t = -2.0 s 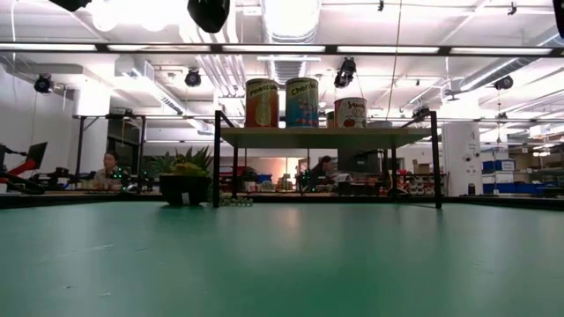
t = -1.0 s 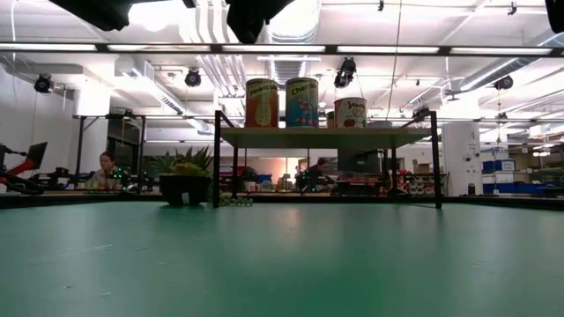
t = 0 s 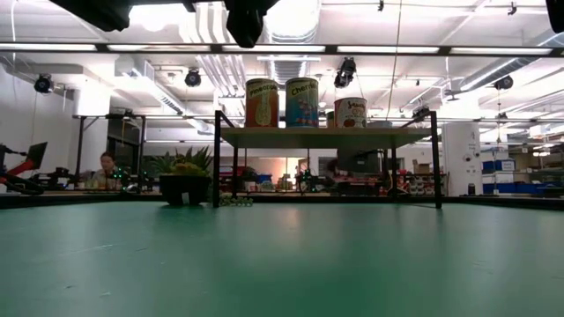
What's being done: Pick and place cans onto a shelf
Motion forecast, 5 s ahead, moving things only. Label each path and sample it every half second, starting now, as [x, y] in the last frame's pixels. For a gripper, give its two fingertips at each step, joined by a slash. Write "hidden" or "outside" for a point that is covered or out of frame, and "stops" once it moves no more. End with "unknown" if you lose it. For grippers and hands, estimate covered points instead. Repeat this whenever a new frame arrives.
yellow mushroom can: hidden hidden [297, 30] [208, 112] [139, 182] [115, 208] [115, 208] [148, 208] [232, 208] [270, 207] [271, 207]
robot's left gripper: outside outside [284, 57]/[284, 57] [198, 123]/[198, 123] [118, 181]/[118, 181] [122, 187]/[120, 186] [104, 161]/[93, 161] [70, 173]/[70, 173] [145, 190]/[145, 190] [209, 151]/[209, 151] [213, 165]/[213, 165]
robot's right gripper: outside outside outside outside outside outside outside outside outside outside [424, 118]/[402, 123]

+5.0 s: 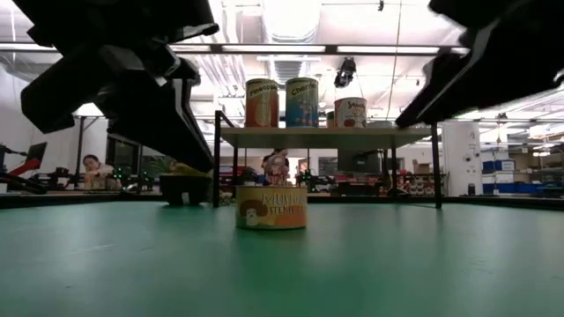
yellow mushroom can: [271, 207] [271, 207] [263, 208] [282, 188] [335, 140] [388, 92] [394, 109] [390, 120] stops
robot's left gripper: [213, 165]/[213, 165] [218, 169]/[218, 169] [224, 183]/[224, 183] [223, 176]/[223, 176] [243, 23]/[243, 23] outside outside stops
robot's right gripper: [424, 118]/[402, 123] [330, 186]/[318, 192] [287, 212]/[280, 210] [267, 213]/[263, 209] [352, 80]/[344, 92] [388, 69]/[393, 77] [384, 110]/[394, 114] [378, 119]/[390, 123] [385, 97]/[395, 100] [384, 116]/[384, 116] [389, 116]/[390, 116]

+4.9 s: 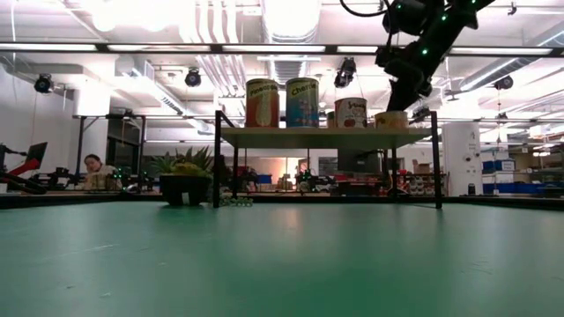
robot's left gripper: outside outside outside outside outside outside outside outside outside [143, 3]/[143, 3] [139, 18]/[139, 18]
robot's right gripper: [386, 118]/[387, 118] [383, 103]/[383, 103] [379, 96]/[379, 96] [372, 126]/[372, 126] [378, 122]/[379, 122] [378, 124]/[378, 124] [375, 120]/[376, 120] [368, 59]/[368, 59] [395, 36]/[394, 37] [414, 46]/[414, 46] [434, 56]/[433, 57]

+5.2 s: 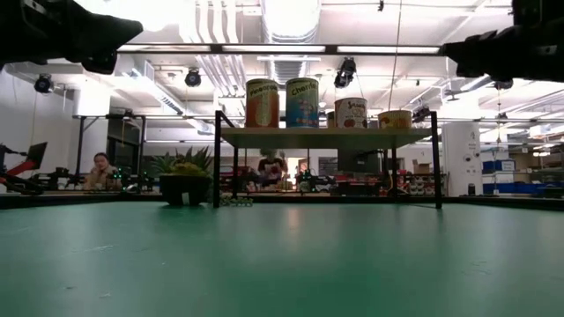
robot's left gripper: [140, 25]/[140, 25] [141, 35]/[141, 35] [141, 44]/[141, 44] [143, 58]/[143, 58] [150, 69]/[150, 69] stops
robot's right gripper: [438, 66]/[438, 66] [445, 66]/[445, 66] [447, 74]/[446, 74] [438, 101]/[437, 101] stops

